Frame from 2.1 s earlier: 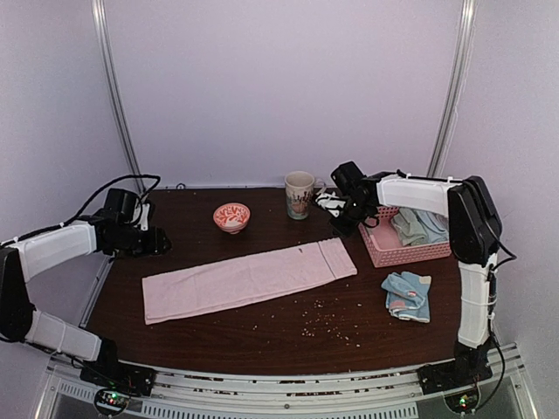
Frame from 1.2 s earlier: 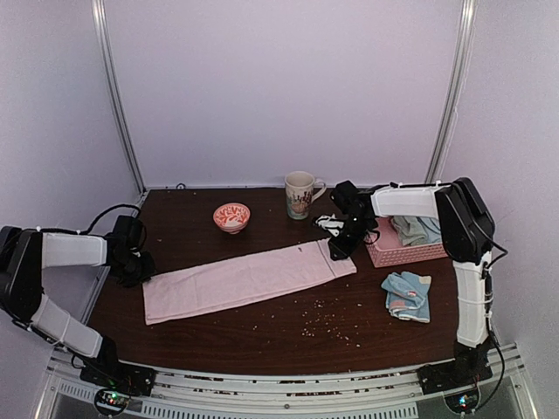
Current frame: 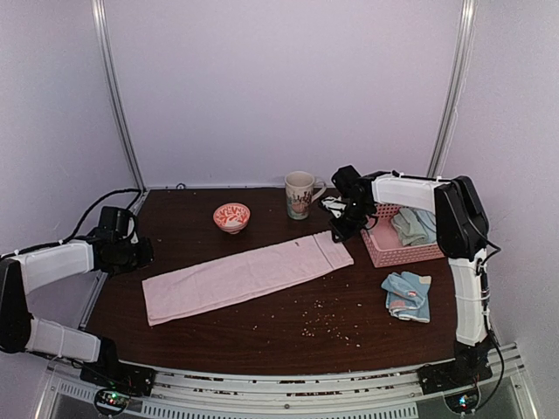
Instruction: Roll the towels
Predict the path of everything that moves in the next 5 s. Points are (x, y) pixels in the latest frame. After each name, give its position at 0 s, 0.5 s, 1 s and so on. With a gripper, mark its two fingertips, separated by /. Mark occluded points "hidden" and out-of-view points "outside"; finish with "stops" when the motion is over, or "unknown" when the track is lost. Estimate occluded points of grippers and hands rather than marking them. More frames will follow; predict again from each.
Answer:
pink towel: (246, 278) (246, 278) (249, 276) (255, 272) (264, 264) (248, 269) (235, 274) (225, 279) (222, 283) (215, 288) (207, 292)
robot's left gripper: (152, 256)/(153, 256) (155, 260)/(156, 260) (157, 259)/(157, 258) (166, 265)/(166, 265) (172, 275)/(173, 275) (167, 287)/(168, 286) (168, 293)/(170, 292) (167, 290)/(169, 290) (162, 285)/(164, 284) (158, 280)/(165, 277) (166, 278)/(176, 269)
robot's right gripper: (336, 239)/(342, 235) (335, 246)/(343, 242) (335, 246)/(337, 244) (342, 233)/(343, 232) (335, 216)/(336, 216) (295, 231)/(296, 231) (261, 233)/(262, 233) (211, 257)/(211, 257) (195, 269)/(195, 269) (182, 278)/(183, 278) (181, 279)/(182, 279)

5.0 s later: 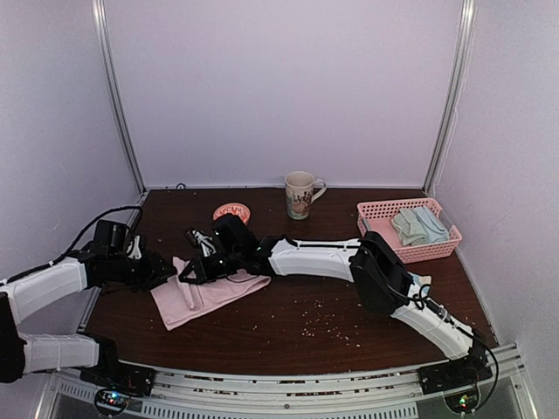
pink towel: (206, 292) (209, 292) (216, 288) (226, 281) (235, 275) (248, 273) (257, 270) (256, 269) (249, 270) (238, 273) (229, 278)
robot's left gripper: (167, 279)/(176, 270) (172, 283)/(181, 273) (170, 290)/(176, 284) (186, 281)/(186, 281) (217, 271)/(217, 271) (232, 271)/(232, 271) (236, 257)/(237, 257) (219, 250)/(219, 250) (207, 261)/(207, 261) (189, 265)/(189, 264) (180, 285)/(181, 284)
robot's right gripper: (181, 279)/(182, 279) (184, 286)/(189, 286) (225, 231)/(229, 230) (262, 239)/(266, 238) (273, 238)/(280, 236) (289, 256)/(294, 254) (314, 243)/(322, 240) (312, 243)/(319, 240) (311, 244)/(319, 241) (310, 246)/(318, 243) (303, 255)/(310, 251)

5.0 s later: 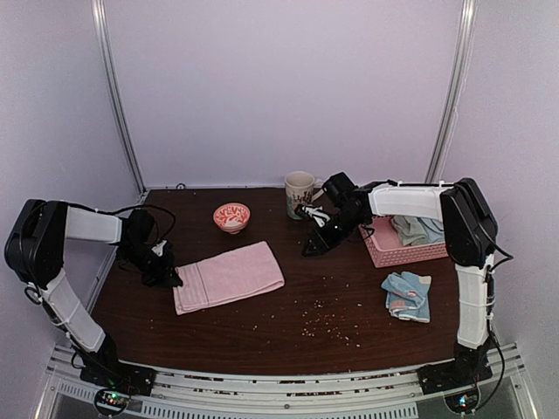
pink towel: (229, 278) (251, 269) (257, 257) (255, 261) (262, 246) (272, 250) (271, 255) (269, 258) (270, 258) (277, 253) (287, 248)
robot's left gripper: (180, 285)/(181, 284) (217, 273)/(218, 273) (210, 238)/(210, 238) (208, 263)/(209, 263) (252, 196)/(253, 196) (284, 200)/(284, 199) (310, 215)/(310, 215) (315, 215)/(315, 215) (317, 211)/(318, 211) (313, 214)/(319, 207) (250, 226)/(256, 223)
robot's right gripper: (303, 255)/(310, 251) (311, 251)/(318, 247) (317, 240)/(324, 236) (310, 246)/(317, 241) (324, 236)/(332, 232) (332, 223)/(340, 220) (315, 215)/(324, 216) (304, 225)/(319, 220) (313, 218)/(322, 214) (317, 217)/(318, 217) (362, 200)/(362, 200)

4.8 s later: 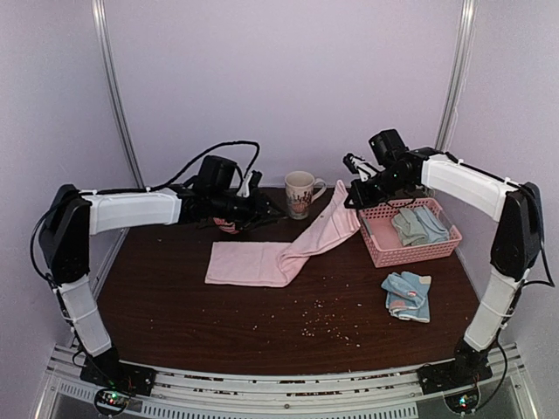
pink towel: (285, 249) (291, 246) (288, 251) (286, 250) (274, 257) (260, 267) (257, 266) (255, 261) (250, 265) (244, 271) (243, 271)
robot's left gripper: (277, 220)/(284, 215) (238, 268)/(241, 268) (219, 293)/(221, 293) (214, 278)/(219, 276) (203, 286)/(209, 284) (201, 300)/(207, 298) (207, 299)/(212, 297) (200, 287)/(203, 286) (197, 299)/(199, 298) (202, 295)/(204, 294) (202, 295)/(203, 295)
robot's right gripper: (346, 205)/(347, 204) (367, 201)/(367, 201) (356, 189)/(357, 189) (346, 188)/(347, 188) (286, 226)/(287, 226) (240, 272)/(241, 272) (231, 262)/(232, 261) (232, 249)/(232, 249) (223, 263)/(224, 262) (212, 271)/(212, 271) (210, 268)/(211, 268)

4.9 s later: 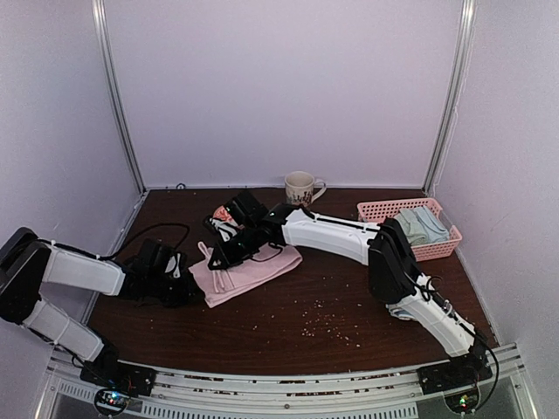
pink towel: (244, 271) (242, 271) (246, 267) (254, 270) (258, 293) (259, 295) (293, 280) (294, 279) (294, 279) (293, 277) (294, 283)
robot's left gripper: (202, 295)/(203, 295) (193, 296)/(195, 295) (209, 260)/(209, 260) (219, 282)/(220, 282) (227, 249)/(228, 249) (242, 279)/(242, 279) (294, 252)/(297, 253) (249, 234)/(269, 257) (244, 286)/(255, 305) (260, 294)/(269, 317) (286, 308)/(290, 333)
robot's right gripper: (211, 267)/(211, 267) (202, 270)/(212, 266) (260, 210)/(266, 208) (279, 262)/(282, 260) (274, 303)/(278, 298) (309, 252)/(312, 247) (332, 232)/(335, 227) (338, 264)/(339, 248) (311, 323)/(309, 307) (308, 314)/(307, 309) (308, 321)/(308, 320)

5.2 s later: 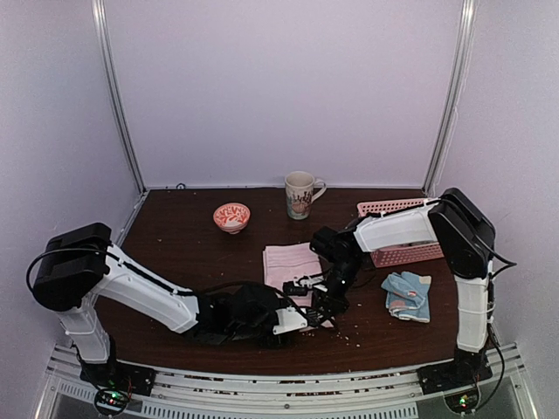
robot's left gripper: (294, 309)/(297, 330) (300, 327)/(300, 328) (294, 319)/(294, 320) (295, 311)/(295, 311) (294, 311)/(295, 311) (294, 312)/(295, 312) (263, 280)/(270, 282) (294, 293)/(299, 315) (293, 315)/(296, 332) (297, 328)/(298, 330) (294, 319)/(294, 320)
robot's right gripper: (312, 326)/(312, 325) (318, 328)/(317, 326) (342, 289)/(337, 282) (336, 314)/(333, 302) (313, 316)/(311, 301) (311, 319)/(309, 308) (308, 324)/(307, 321) (308, 325)/(308, 324) (309, 326)/(309, 325) (311, 322)/(310, 318) (320, 234)/(320, 224)

